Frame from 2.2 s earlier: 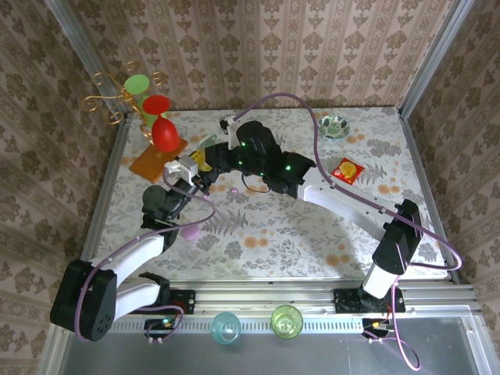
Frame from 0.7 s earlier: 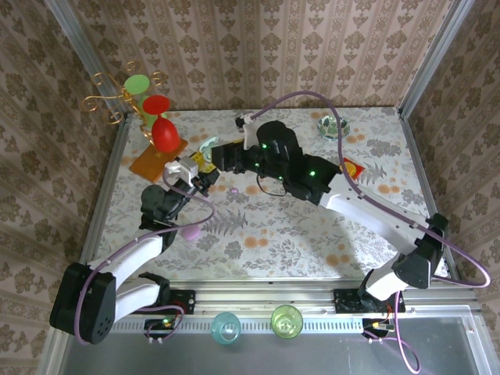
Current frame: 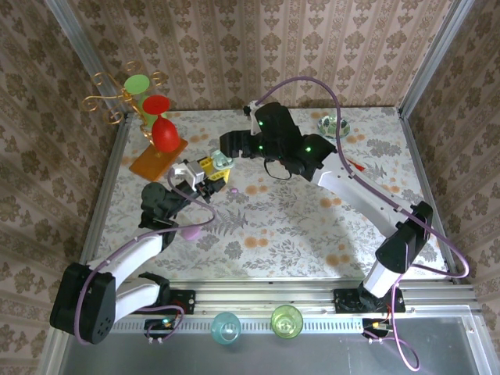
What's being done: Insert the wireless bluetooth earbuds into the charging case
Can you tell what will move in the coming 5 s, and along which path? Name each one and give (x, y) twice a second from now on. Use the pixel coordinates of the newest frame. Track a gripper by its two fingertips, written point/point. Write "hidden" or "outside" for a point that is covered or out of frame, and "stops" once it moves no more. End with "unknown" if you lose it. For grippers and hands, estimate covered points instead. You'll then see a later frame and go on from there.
mint green earbud case: (222, 160) (222, 156) (221, 152) (236, 153) (272, 162) hidden hidden hidden (305, 185) hidden hidden
robot's left gripper: (221, 160)/(227, 168) (219, 154)/(226, 161) (222, 150)/(228, 157) (220, 147)/(230, 158) (222, 165)/(238, 185) (238, 183)/(250, 206) (232, 182)/(248, 206) (213, 183)/(230, 206) (188, 210)/(201, 235) (183, 228)/(194, 247) (186, 234)/(193, 245)
robot's right gripper: (223, 142)/(245, 140) (232, 146)/(248, 150) (223, 146)/(228, 154) (225, 150)/(227, 154) (269, 155)/(272, 159) (294, 175)/(298, 178) (302, 182)/(312, 188) (307, 167)/(327, 175) (288, 179)/(310, 179) (283, 181)/(305, 180) (281, 185)/(303, 183)

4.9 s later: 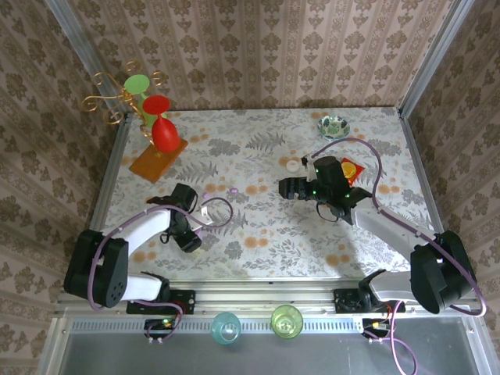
purple earbud case: (194, 232) (200, 229) (221, 211) (250, 201) (256, 205) (259, 178) (261, 163) (262, 154) stops
robot's left gripper: (185, 233)/(193, 245) (188, 236)/(193, 243) (214, 207)/(218, 216) (245, 198)/(247, 208) (249, 201)/(252, 211) (246, 179)/(257, 202) (249, 150)/(262, 173) (259, 150)/(266, 166) (262, 149)/(269, 167) (264, 150)/(270, 166) (265, 153)/(269, 163)
robot's right gripper: (281, 184)/(303, 183) (283, 185)/(305, 182) (270, 195)/(283, 200) (255, 199)/(266, 207) (256, 200)/(258, 202) (264, 179)/(264, 182) (267, 155)/(265, 158) stops

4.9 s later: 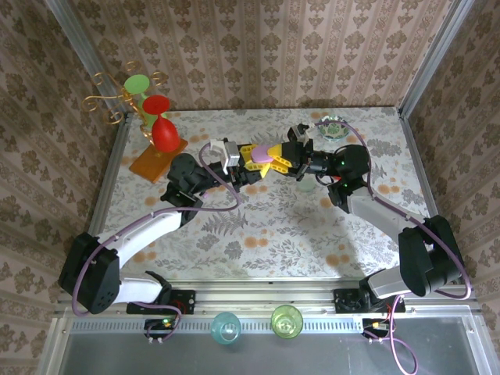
purple earbud case: (262, 154) (263, 156) (261, 161) (259, 167) (259, 168) (259, 170) (259, 170) (259, 170) (252, 168) (230, 158) (228, 159)
robot's left gripper: (265, 153)/(269, 163) (265, 154)/(269, 164) (262, 162)/(266, 170) (262, 168)/(264, 176) (261, 169)/(264, 177) (262, 170)/(264, 179) (261, 173)/(263, 181) (262, 175)/(264, 183) (255, 173)/(257, 181) (235, 162)/(238, 170) (232, 163)/(235, 172)
robot's right gripper: (268, 154)/(266, 158) (271, 152)/(267, 163) (274, 167)/(283, 158) (267, 177)/(278, 163) (269, 178)/(279, 161) (268, 177)/(278, 162) (267, 171)/(278, 158) (266, 163)/(278, 152) (269, 164)/(278, 150) (271, 153)/(285, 150) (235, 182)/(249, 177)

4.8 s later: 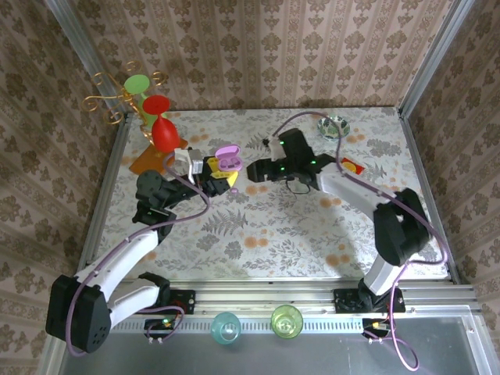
purple earbud: (234, 190) hidden hidden hidden hidden hidden hidden hidden (284, 214) stops
robot's right gripper: (248, 173)/(263, 171) (228, 186)/(240, 180) (230, 192)/(236, 188) (234, 192)/(238, 190) (270, 207)/(273, 205) (283, 215)/(290, 211) (277, 214)/(289, 209) (267, 217)/(277, 212) (278, 205)/(289, 204) (288, 209)/(292, 212) (285, 209)/(290, 212)

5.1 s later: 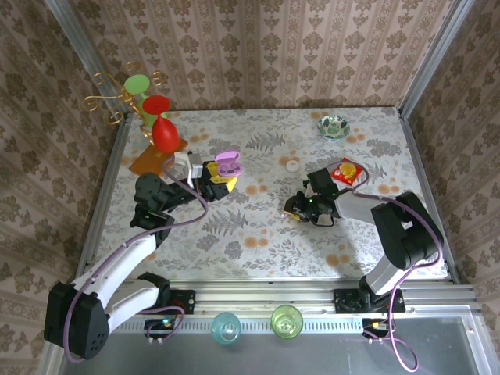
robot's right gripper: (285, 210)/(290, 213) (283, 212)/(287, 215) (282, 210)/(286, 213) (280, 209)/(284, 212) (286, 211)/(290, 213) (294, 213)/(296, 214) (295, 212)/(301, 214) (284, 201)/(293, 203) (287, 212)/(295, 215) (286, 205)/(295, 205) (285, 211)/(292, 211)

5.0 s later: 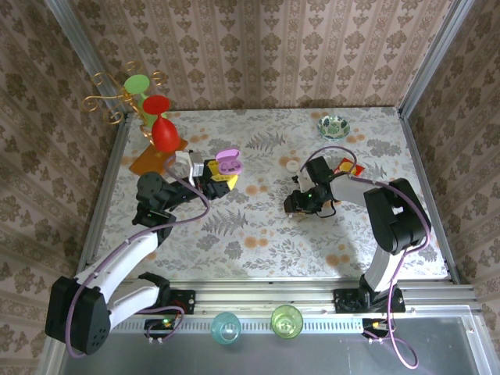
purple earbud case: (229, 162) (229, 162) (230, 162) (230, 162) (231, 162) (231, 162) (235, 160) (234, 164) (233, 169) (234, 173) (237, 175)
robot's left gripper: (233, 166)/(236, 174) (233, 166)/(236, 174) (233, 166)/(236, 174) (234, 165)/(237, 173) (235, 166)/(238, 174) (236, 166)/(238, 175) (239, 164)/(242, 172) (238, 169)/(240, 177) (235, 175)/(238, 184) (239, 177)/(242, 185) (240, 178)/(243, 186)
robot's right gripper: (285, 211)/(292, 211) (287, 212)/(290, 212) (297, 207)/(300, 207) (311, 197)/(313, 197) (317, 196)/(318, 196) (319, 196)/(319, 196) (313, 197)/(314, 197) (311, 197)/(312, 197) (301, 198)/(302, 198) (301, 194)/(302, 194) (304, 196)/(306, 197)

